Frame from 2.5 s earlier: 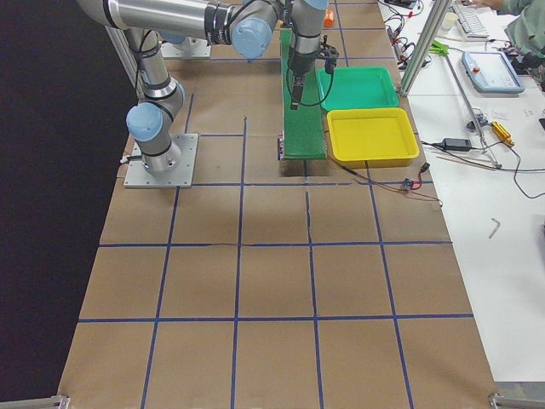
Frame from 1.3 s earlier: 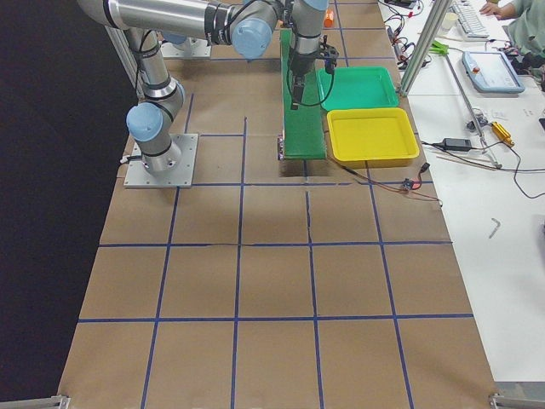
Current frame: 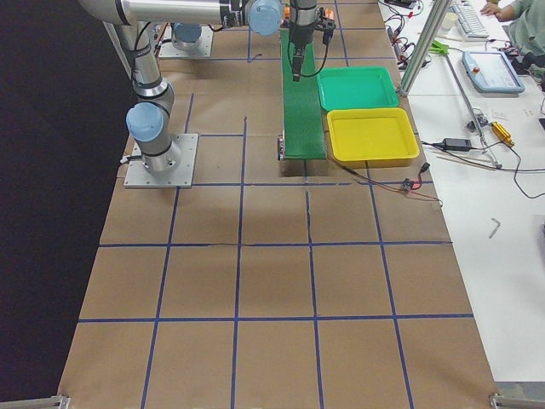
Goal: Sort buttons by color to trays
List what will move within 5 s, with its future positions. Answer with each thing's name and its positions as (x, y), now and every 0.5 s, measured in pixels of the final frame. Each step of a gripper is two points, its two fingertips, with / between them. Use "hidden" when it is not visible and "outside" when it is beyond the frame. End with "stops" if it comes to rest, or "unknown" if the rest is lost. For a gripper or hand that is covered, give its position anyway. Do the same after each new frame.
robot's left gripper: outside/(302, 6) (294, 13)/(294, 21) (288, 24)/(286, 32) (287, 24)/(287, 28) (291, 17)/(290, 21) (294, 14)/(289, 17) (297, 19)/(290, 20) (303, 33)/(295, 33) (303, 36)/(293, 36) (315, 21)/(299, 24) (332, 9)/(317, 14)

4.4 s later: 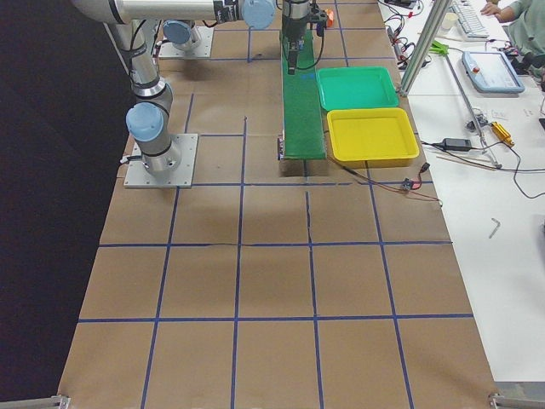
yellow push button: hidden hidden hidden hidden (302, 71) (302, 79) (302, 86) (303, 93) (303, 101) (304, 109) (304, 118)
robot's left gripper: (311, 26)/(295, 28) (328, 11)/(313, 16) (337, 9)/(322, 11) (335, 19)/(320, 19) (331, 23)/(320, 22) (327, 16)/(318, 16) (316, 17)/(306, 17) (301, 33)/(291, 32) (302, 36)/(289, 35) (309, 24)/(292, 25) (307, 7)/(293, 11)
robot's right gripper: (292, 57)/(291, 74) (292, 57)/(291, 74) (284, 62)/(293, 79) (277, 67)/(299, 76) (276, 68)/(299, 75) (275, 71)/(300, 74) (275, 73)/(300, 75) (283, 82)/(307, 84) (291, 99)/(313, 99) (291, 107)/(313, 106) (290, 117)/(310, 116)

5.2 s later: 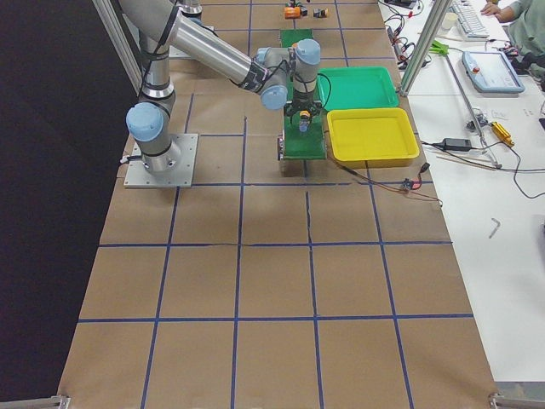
yellow push button: (304, 121) (318, 118) (332, 115) (343, 121) (354, 130) (361, 137) stops
orange cylinder: hidden hidden hidden hidden hidden hidden (301, 100) (301, 109) (302, 118) (302, 128) (303, 137)
orange cylinder: (293, 12) (293, 12) (293, 12) (295, 11) (298, 9) (300, 11) (300, 23) hidden hidden hidden (299, 62)
robot's left gripper: (305, 3)/(292, 8) (296, 0)/(287, 7) (291, 7)/(287, 14) (291, 11)/(289, 15) (293, 5)/(289, 9) (300, 8)/(293, 10) (302, 25)/(293, 26) (300, 36)/(290, 35) (308, 27)/(290, 28) (312, 8)/(298, 12) (323, 0)/(314, 9)
robot's right gripper: (291, 125)/(309, 124) (298, 137)/(308, 136) (314, 128)/(325, 127) (355, 121)/(365, 119) (360, 137)/(370, 137) (353, 131)/(372, 129) (335, 106)/(358, 107) (295, 87)/(319, 91) (280, 82)/(304, 85) (280, 79)/(303, 80) (282, 78)/(306, 78)

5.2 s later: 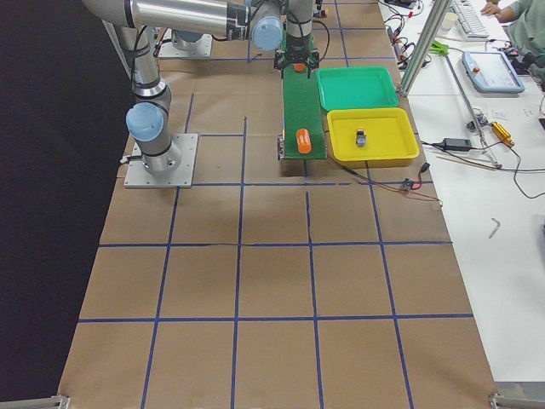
orange cylinder: (303, 141) (304, 157) (305, 174) (307, 190) stops
orange cylinder: (299, 62) (299, 69) (299, 76) (300, 83) (300, 91) (301, 99) (301, 105) (302, 115) (302, 125) (303, 134) (307, 146)
robot's left gripper: (323, 1)/(317, 10) (319, 7)/(319, 16) (318, 13)/(317, 19) (318, 14)/(317, 18) (319, 3)/(317, 8) (313, 5)/(306, 8) (306, 16)/(298, 16) (304, 29)/(296, 29) (300, 39)/(291, 39) (307, 33)/(290, 33) (314, 13)/(298, 17)

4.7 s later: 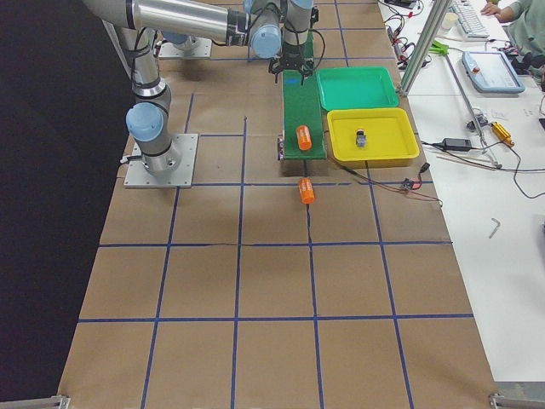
yellow push button: hidden hidden hidden (299, 70) (300, 77) (300, 84) (300, 92) (303, 98) (306, 103) (324, 110) (342, 117)
orange cylinder: (303, 137) (309, 152) (315, 168) (319, 177) (321, 176) (324, 174) stops
robot's left gripper: (311, 25)/(293, 27) (313, 6)/(299, 12) outside/(296, 6) (309, 3)/(297, 8) (306, 10)/(294, 14) (305, 11)/(298, 13) (311, 9)/(305, 11) (315, 23)/(307, 23) (304, 34)/(296, 34) (302, 37)/(292, 37) (309, 27)/(291, 28)
robot's right gripper: (277, 82)/(300, 84) (279, 81)/(303, 83) (286, 78)/(309, 78) (291, 75)/(314, 75) (288, 71)/(309, 72) (287, 76)/(307, 77) (289, 91)/(308, 92) (295, 105)/(305, 106) (303, 107)/(311, 107) (323, 109)/(331, 108) (348, 120)/(357, 120)

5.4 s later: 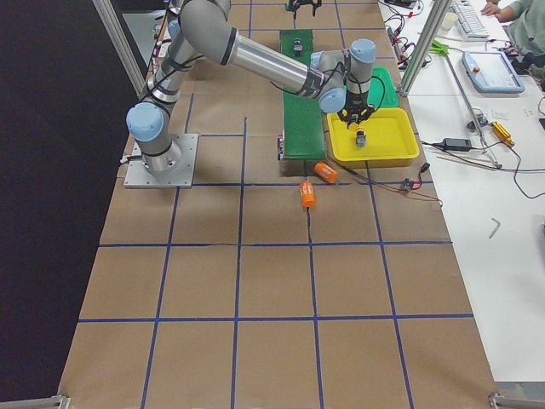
yellow push button: (356, 122) (352, 126) (349, 131) stops
green push button: (297, 47) (298, 55) (299, 63) (299, 71) (300, 79) (301, 87) (304, 95) (306, 103) (313, 107) (331, 99) (349, 91)
robot's left gripper: (311, 10)/(295, 13) outside outside/(292, 1) outside/(293, 8) (292, 2)/(292, 9) outside/(296, 1) outside/(302, 1) (307, 14)/(298, 16) (303, 28)/(293, 28) (302, 37)/(293, 36) (310, 33)/(292, 33)
robot's right gripper: (345, 128)/(354, 128) (338, 114)/(360, 114) (314, 83)/(337, 86) (300, 71)/(323, 74) (293, 74)/(315, 77) (288, 79)/(309, 82) (288, 92)/(308, 92) (295, 107)/(313, 107) (304, 117)/(314, 117) (319, 111)/(329, 110) (344, 96)/(355, 96)

